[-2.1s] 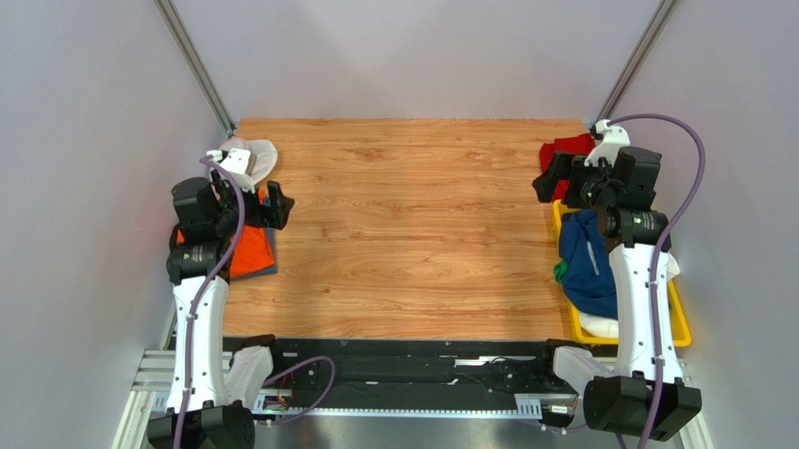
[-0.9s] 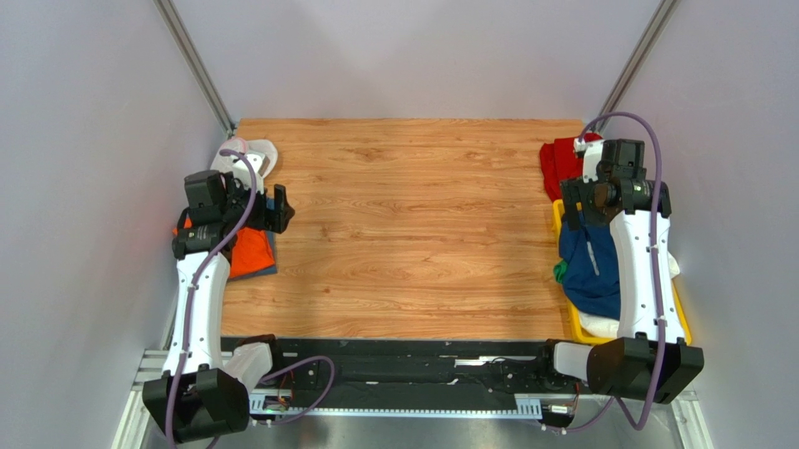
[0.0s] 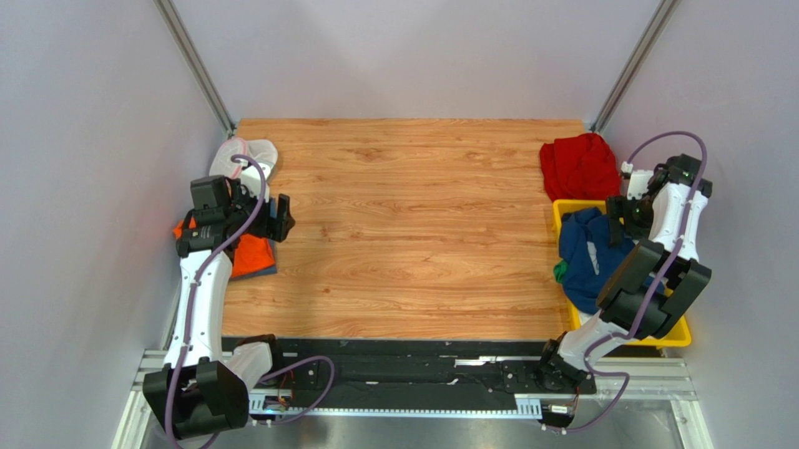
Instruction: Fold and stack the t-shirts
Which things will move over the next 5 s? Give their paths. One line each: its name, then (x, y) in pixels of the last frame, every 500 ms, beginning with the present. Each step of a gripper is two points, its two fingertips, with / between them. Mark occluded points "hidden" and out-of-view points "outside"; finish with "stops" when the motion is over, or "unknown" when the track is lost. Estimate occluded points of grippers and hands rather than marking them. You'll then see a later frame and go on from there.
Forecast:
navy blue t-shirt: (599, 262) (599, 259) (599, 223) (478, 183) (460, 218) (464, 224) stops
robot's left gripper: (266, 212)/(295, 222) (266, 213)/(294, 223) (267, 212)/(294, 222) (266, 211)/(293, 221) (268, 211)/(294, 221) (304, 194)/(326, 206) (383, 152)/(398, 167) (410, 170)/(424, 187) (424, 177)/(437, 195) (425, 180)/(436, 196) (428, 190)/(434, 199)
robot's right gripper: (611, 245)/(641, 245) (617, 243)/(619, 243) (603, 166)/(603, 166) (497, 140)/(497, 140) (501, 178)/(501, 178) (494, 215)/(525, 197) (487, 247)/(514, 229) (490, 259)/(518, 241) (492, 262)/(520, 245) stops

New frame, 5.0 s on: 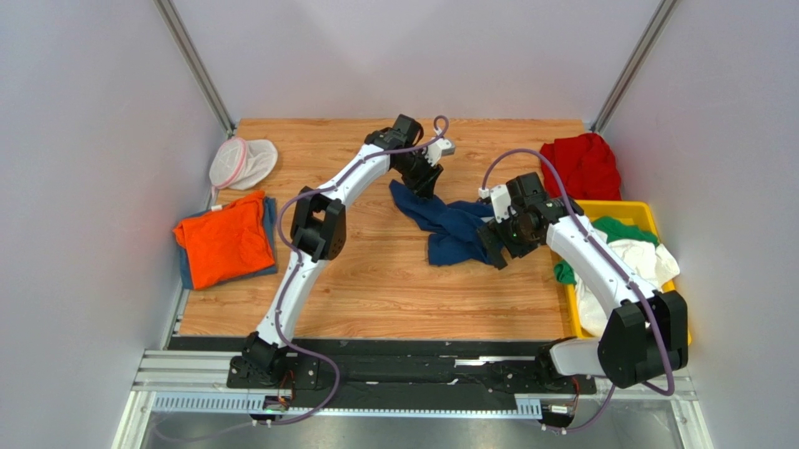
navy blue t-shirt: (464, 224) (464, 224) (436, 193) (414, 195) (409, 200) (404, 205) (404, 205) (403, 207) (402, 208) (400, 210) (423, 196)
robot's left gripper: (429, 191)/(434, 199) (425, 190)/(425, 190) (408, 125)/(408, 125) (387, 144)/(387, 144) (379, 132)/(379, 132) (378, 140)/(378, 140) (374, 140)/(374, 140) (374, 146)/(374, 146) (374, 156)/(374, 156) (372, 159)/(372, 159) (353, 151)/(353, 151)
robot's right gripper: (495, 265)/(523, 247) (496, 268)/(524, 251) (491, 268)/(518, 252) (487, 245)/(514, 230) (448, 247)/(468, 236) (434, 261)/(449, 251) (421, 279)/(434, 266) (427, 273)/(438, 258) (428, 267)/(438, 254) (436, 259)/(436, 259) (497, 183)/(497, 183)

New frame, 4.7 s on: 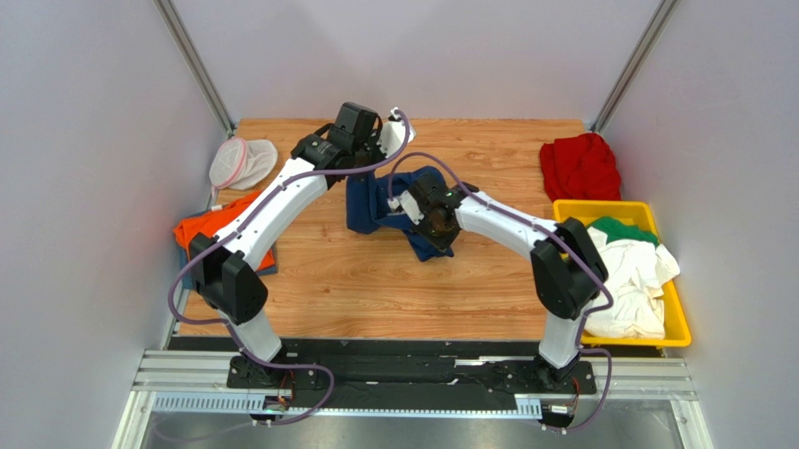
navy blue t-shirt: (398, 210) (437, 189) (430, 206) (420, 226) (421, 191) (434, 140) (441, 159) (419, 208) (420, 231) (408, 227) (399, 224)
robot's left gripper: (366, 162)/(366, 162) (341, 139)/(341, 139) (325, 119)/(325, 119) (332, 188)/(332, 188) (325, 141)/(325, 141) (316, 63)/(316, 63) (226, 73)/(226, 73) (268, 73)/(268, 73) (334, 129)/(334, 129) (324, 117)/(324, 117) (308, 110)/(326, 134)
robot's right gripper: (443, 247)/(443, 247) (527, 159)/(527, 159) (549, 151)/(549, 151) (540, 232)/(540, 232) (558, 185)/(558, 185) (580, 109)/(580, 109) (620, 131)/(620, 131) (590, 142)/(590, 142) (524, 184)/(524, 184) (506, 172)/(523, 162) (504, 189)/(534, 173)

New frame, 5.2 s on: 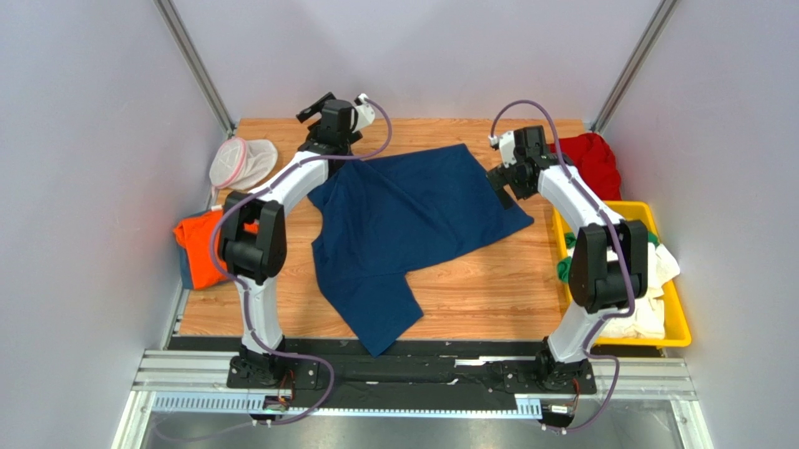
robot's left gripper: (304, 113)/(324, 137) (346, 191)/(358, 222) (373, 263)/(374, 293) (378, 306)/(375, 335) (381, 320)/(376, 348) (379, 325)/(375, 347) (380, 332)/(380, 332) (372, 324)/(372, 324) (358, 304)/(358, 304) (339, 295)/(339, 295) (328, 292)/(328, 292)
robot's right gripper: (509, 202)/(539, 185) (516, 229)/(542, 212) (513, 223)/(535, 209) (510, 228)/(532, 215) (510, 228)/(531, 215) (510, 228)/(531, 214) (512, 227)/(533, 214) (523, 230)/(544, 218) (522, 238)/(542, 227) (521, 231)/(542, 220) (514, 237)/(533, 227)

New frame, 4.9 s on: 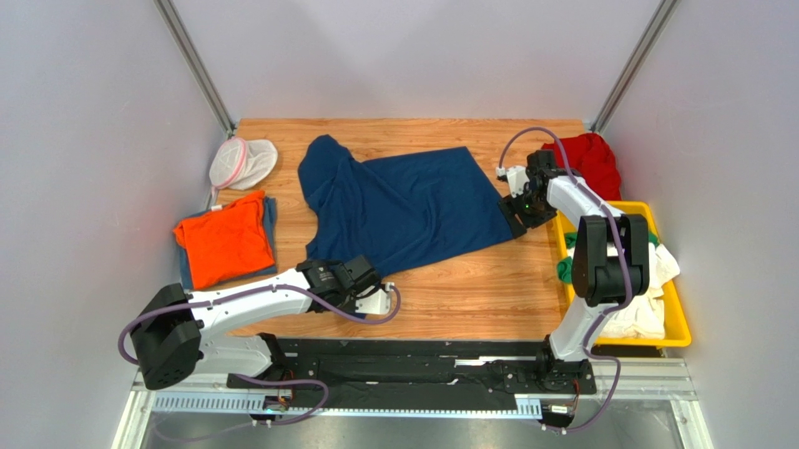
navy blue t-shirt: (398, 215) (398, 215) (398, 215) (401, 210) (411, 195) (427, 169) (425, 158) (419, 190) (434, 210) (425, 76) (402, 156)
robot's left gripper: (328, 292)/(328, 292) (328, 292)/(328, 292) (328, 292)/(328, 292) (342, 269)/(342, 269) (332, 192)/(332, 192) (319, 91)/(319, 91) (284, 84)/(284, 84) (184, 121)/(184, 121) (265, 69)/(265, 69) outside (286, 147)/(286, 147)
robot's right gripper: (515, 236)/(534, 226) (510, 238)/(527, 229) (516, 232)/(516, 232) (527, 227)/(527, 227) (544, 166)/(544, 166) (555, 98)/(555, 98) (579, 114)/(579, 114) (639, 129)/(639, 129) (596, 107)/(596, 107) (605, 41)/(605, 41) (562, 163)/(562, 163)

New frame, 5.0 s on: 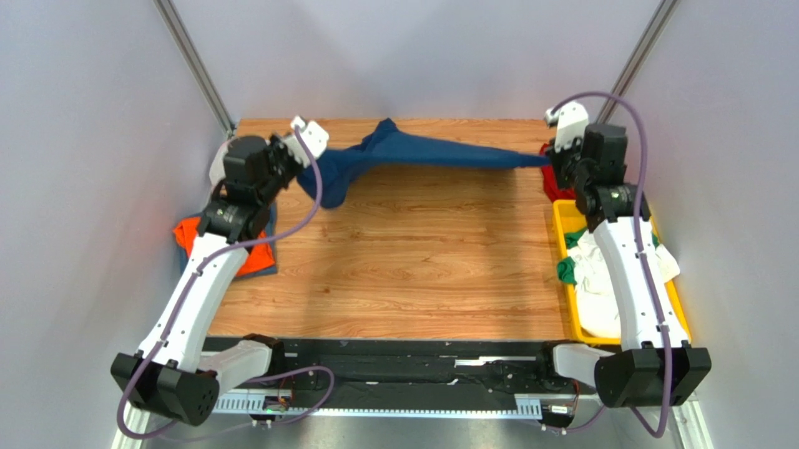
navy blue t-shirt: (402, 157) (421, 132) (420, 105) (537, 207) (581, 269) (548, 235) (511, 224) (493, 237) (489, 237) (487, 237) (493, 243)
robot's left gripper: (287, 147)/(287, 147) (279, 110)/(279, 110) (239, 15)/(239, 15) (101, 91)/(101, 91) (194, 70)/(194, 70) (286, 124)/(286, 124) (327, 148)/(327, 148) (358, 164)/(358, 164) (347, 167)/(347, 167) (351, 214)/(351, 214) (373, 211)/(373, 211)
robot's right gripper: (562, 163)/(562, 163) (580, 125)/(580, 125) (613, 55)/(613, 55) (709, 114)/(709, 114) (654, 119)/(654, 119) (586, 72)/(586, 72) (479, 79)/(479, 79) (456, 115)/(456, 115) (447, 108)/(447, 108) (461, 97)/(461, 97) (458, 121)/(459, 121)

